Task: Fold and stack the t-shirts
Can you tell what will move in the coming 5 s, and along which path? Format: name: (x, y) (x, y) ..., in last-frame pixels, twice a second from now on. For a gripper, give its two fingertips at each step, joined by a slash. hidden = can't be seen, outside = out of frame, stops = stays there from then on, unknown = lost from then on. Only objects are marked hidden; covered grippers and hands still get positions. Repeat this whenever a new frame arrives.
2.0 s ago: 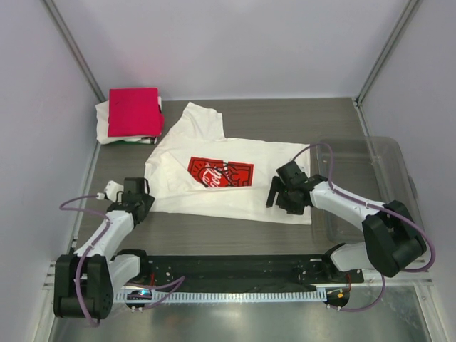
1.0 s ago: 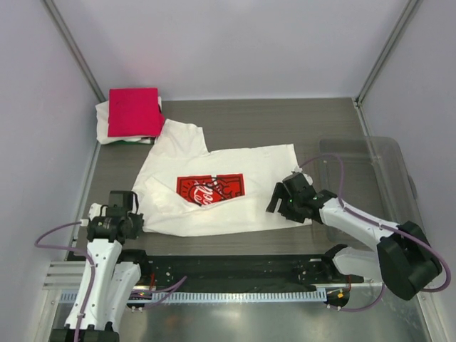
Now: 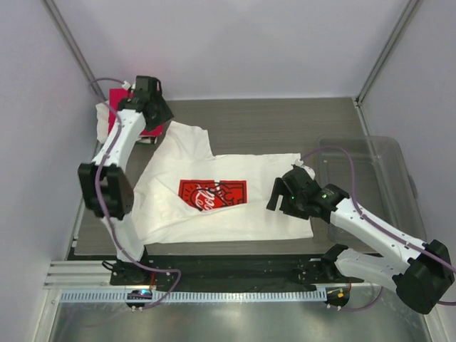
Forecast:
white t-shirt with red print: (214, 192) (214, 192) (214, 192) (214, 192) (214, 192) (214, 192) (214, 192) (214, 192) (215, 196) (218, 206) (219, 210)
robot's left gripper: (156, 127)/(169, 119) (169, 126)/(182, 121) (169, 125)/(181, 120) (177, 122)/(177, 122) (174, 127)/(174, 127) (171, 134)/(171, 134) (172, 140)/(172, 139) (168, 120)/(169, 120) (160, 142)/(160, 142) (142, 175)/(143, 175) (135, 207)/(137, 205)
robot's right gripper: (268, 207)/(289, 213) (263, 206)/(284, 211) (262, 208)/(282, 213) (261, 209)/(281, 213) (266, 169)/(286, 175) (282, 148)/(299, 154) (287, 153)/(294, 155) (291, 156)/(292, 156) (296, 160)/(296, 160) (300, 179)/(300, 179) (302, 189)/(303, 189)

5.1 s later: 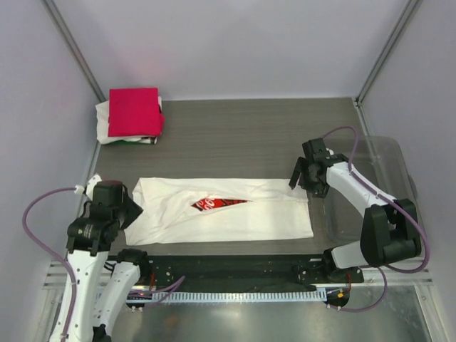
white t-shirt with red print: (219, 210) (219, 210) (219, 207) (221, 196) (220, 199) (220, 197) (222, 191) (229, 170) stops
robot's left gripper: (132, 214)/(139, 207) (143, 214)/(151, 206) (161, 214)/(166, 209) (199, 153)/(206, 151) (198, 120)/(216, 115) (156, 178)/(174, 174) (147, 198)/(166, 193) (155, 201)/(172, 195) (176, 225)/(188, 218) (189, 234)/(199, 227) (195, 232)/(199, 229)
robot's right gripper: (294, 188)/(313, 195) (274, 179)/(294, 184) (269, 193)/(289, 196) (234, 227)/(254, 229) (211, 207)/(233, 207) (225, 166)/(246, 167) (228, 155)/(246, 156) (230, 131)/(249, 133) (244, 142)/(265, 145) (259, 229)/(277, 231) (256, 234)/(262, 236)

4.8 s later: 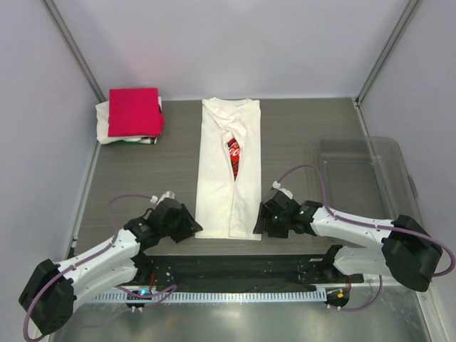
white t-shirt with red print: (229, 169) (229, 169) (230, 170) (231, 173) (229, 155) (227, 148) stops
robot's left gripper: (193, 233)/(201, 227) (196, 231)/(197, 231) (197, 232)/(197, 232) (199, 235)/(199, 235) (197, 199)/(197, 199) (193, 156)/(193, 156) (199, 144)/(199, 144) (198, 129)/(201, 127) (184, 153)/(194, 146) (184, 185)/(194, 178) (186, 185)/(195, 178)
robot's right gripper: (255, 231)/(269, 234) (257, 235)/(260, 236) (259, 236)/(262, 237) (265, 241)/(265, 241) (259, 195)/(259, 195) (260, 155)/(260, 155) (259, 148)/(259, 148) (248, 130)/(262, 132) (258, 159)/(273, 163) (254, 187)/(265, 192) (255, 188)/(257, 188)

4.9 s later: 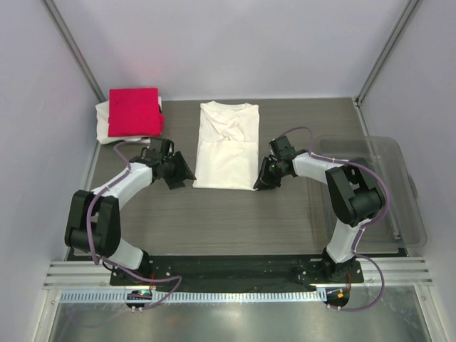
white t-shirt with red print: (227, 146) (227, 146) (227, 146) (226, 150) (225, 174) (224, 188) (224, 181) (223, 177) (223, 170) (220, 168) (218, 167)
robot's left gripper: (185, 184)/(195, 178) (187, 188)/(196, 181) (193, 186)/(197, 183) (197, 184)/(197, 184) (201, 202)/(201, 202) (187, 217)/(187, 217) (188, 179)/(188, 179) (185, 157)/(185, 157) (186, 149)/(186, 149) (178, 146)/(184, 143) (188, 152)/(194, 149)
robot's right gripper: (255, 187)/(257, 189) (256, 188)/(256, 188) (254, 188)/(255, 188) (257, 189)/(258, 189) (260, 203)/(261, 203) (264, 214)/(265, 214) (264, 170)/(265, 170) (256, 147)/(257, 147) (252, 138)/(252, 138) (237, 130)/(253, 133) (236, 149)/(239, 150)

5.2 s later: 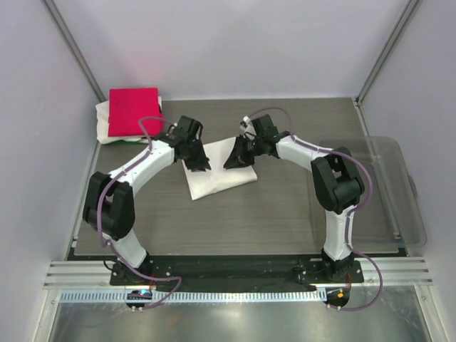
white t-shirt with red print: (218, 167) (219, 174) (212, 198) (212, 199) (216, 199) (222, 199) (225, 199) (225, 199) (217, 195) (183, 169) (149, 132)
robot's left gripper: (206, 169)/(210, 167) (222, 187)/(224, 186) (211, 211)/(215, 210) (205, 218)/(211, 217) (196, 229)/(200, 228) (180, 228)/(198, 221) (174, 208)/(189, 198) (182, 198)/(190, 191) (180, 183)/(180, 183) (161, 143)/(161, 142) (142, 103)/(143, 103)
robot's right gripper: (225, 166)/(227, 167) (235, 193)/(235, 193) (251, 215)/(254, 216) (239, 204)/(242, 205) (244, 209)/(245, 210) (255, 205)/(260, 206) (258, 194)/(273, 195) (259, 198)/(274, 199) (260, 201)/(274, 202) (261, 201)/(275, 202) (262, 205)/(277, 205)

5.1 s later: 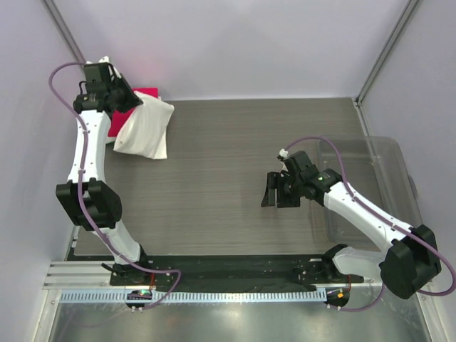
white t-shirt with red print: (145, 127) (142, 114) (137, 110) (133, 113) (129, 116) (126, 119) stops
robot's left gripper: (141, 101)/(142, 101) (134, 87)/(134, 87) (127, 76)/(127, 76) (124, 76)/(125, 76) (112, 84)/(112, 84) (90, 97)/(100, 91) (83, 107)/(99, 94) (85, 126)/(101, 110) (98, 165)/(114, 147) (122, 198)/(138, 184) (133, 188)/(148, 180)
robot's right gripper: (263, 205)/(277, 206) (264, 207)/(278, 208) (264, 208)/(279, 209) (264, 213)/(279, 213) (261, 218)/(275, 219) (254, 214)/(268, 215) (256, 215)/(269, 216) (255, 212)/(269, 212) (254, 219)/(268, 219) (251, 231)/(265, 230) (253, 232)/(268, 232)

